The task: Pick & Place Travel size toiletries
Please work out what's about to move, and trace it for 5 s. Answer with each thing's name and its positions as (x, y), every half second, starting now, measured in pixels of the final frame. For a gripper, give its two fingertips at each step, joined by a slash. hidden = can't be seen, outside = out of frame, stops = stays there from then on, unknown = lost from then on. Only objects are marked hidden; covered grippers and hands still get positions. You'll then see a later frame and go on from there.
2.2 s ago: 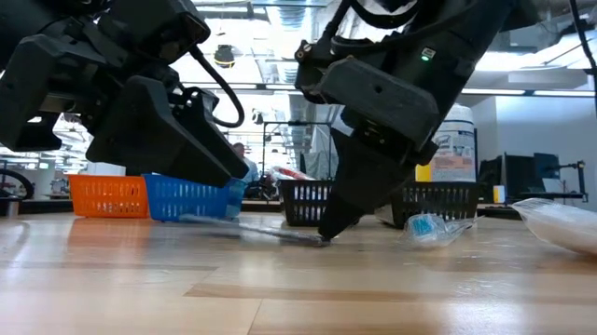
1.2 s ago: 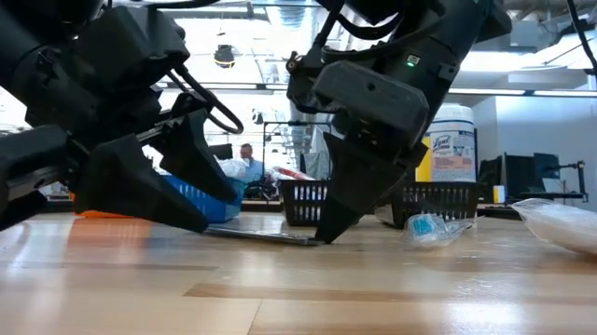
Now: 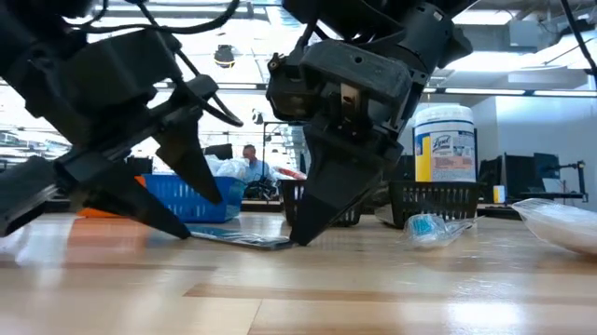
flat toiletry packet: (238, 237) (244, 230) (248, 226) (246, 226) (245, 225) (243, 213) (216, 115) hidden hidden hidden hidden
robot's left gripper: (215, 200)/(185, 230) (222, 193)/(195, 223) (238, 186)/(214, 213) (244, 197)/(224, 216) (247, 201)/(232, 215) (235, 207)/(234, 207) (221, 123)/(221, 123) outside outside outside outside
robot's right gripper: (312, 272)/(312, 272) (301, 267)/(301, 267) (296, 264)/(296, 264) (291, 262)/(291, 262) (282, 257)/(282, 257) (286, 221)/(286, 221) (313, 56)/(314, 58) outside/(297, 2) outside outside outside

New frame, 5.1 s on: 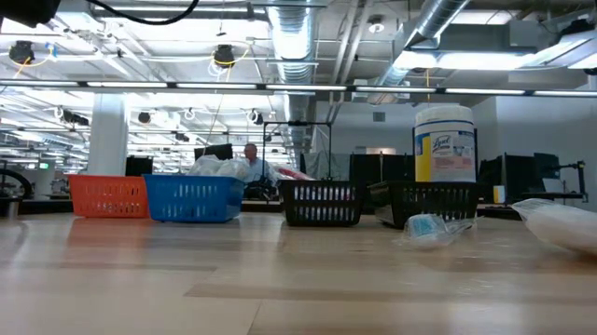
flat toiletry packet: hidden hidden hidden hidden hidden hidden hidden hidden (410, 111) (413, 139) (415, 174)
robot's right gripper: outside outside outside outside outside outside outside outside (401, 88)/(401, 88) (405, 140)/(406, 141) (411, 173)/(412, 173)

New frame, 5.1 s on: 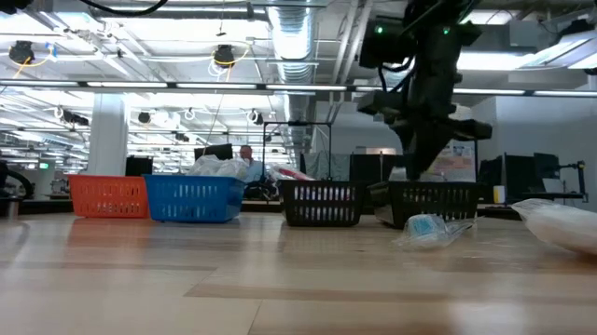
blue toothbrush in clear wrapper: (437, 231) (437, 231) (437, 231) (437, 231) (437, 231) (437, 231) (437, 231) (437, 231) (412, 199) (371, 147) (331, 94)
robot's right gripper: (410, 179)/(412, 179) (395, 169)/(408, 174) (376, 63)/(392, 87) (508, 51)/(481, 87) (542, 172)/(480, 173) (458, 175)/(424, 177) (457, 185)/(422, 183) (450, 215)/(419, 210) (471, 245)/(440, 237) (461, 247)/(452, 245) (397, 180)/(395, 180)

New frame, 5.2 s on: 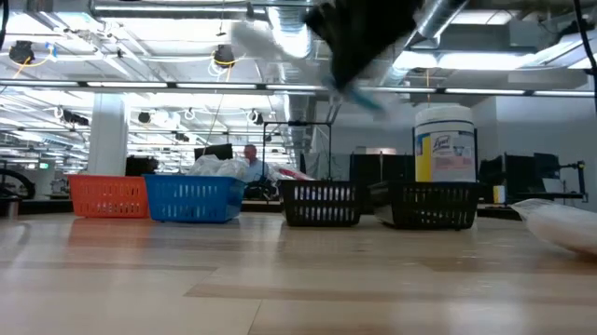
robot's right gripper: (339, 96)/(339, 96) outside outside outside outside outside outside outside outside outside outside

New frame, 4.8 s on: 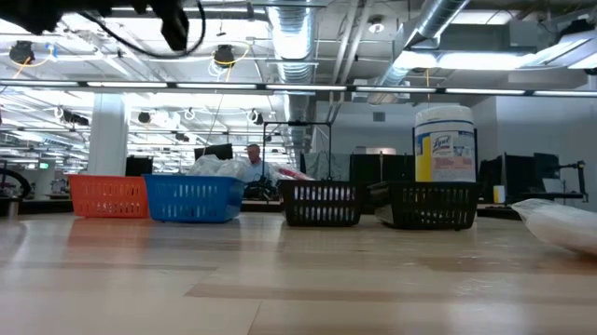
blue toothbrush in clear wrapper: hidden hidden hidden hidden hidden hidden hidden (211, 5) (216, 5) (262, 32) (280, 109)
robot's right gripper: outside outside outside outside outside outside outside outside outside (267, 12)/(268, 14) (273, 122)/(274, 123)

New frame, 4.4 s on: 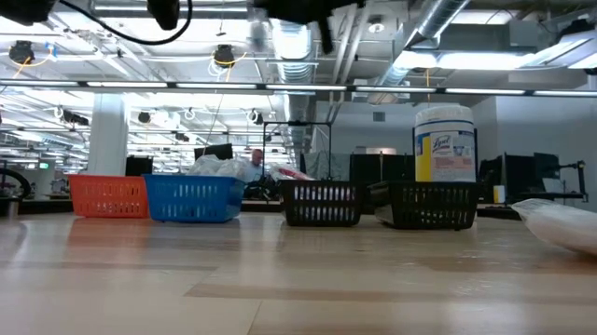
blue toothbrush in clear wrapper: (258, 17) (276, 94) (292, 155) (293, 179) (285, 180) stops
black plastic basket: (425, 205) (425, 205) (430, 205) (437, 205) stops
robot's right gripper: (249, 1)/(249, 3) (275, 111)/(276, 112) (289, 165)/(290, 166) (288, 178)/(296, 179) (254, 96)/(268, 103) (473, 52)/(469, 61) outside outside outside outside outside

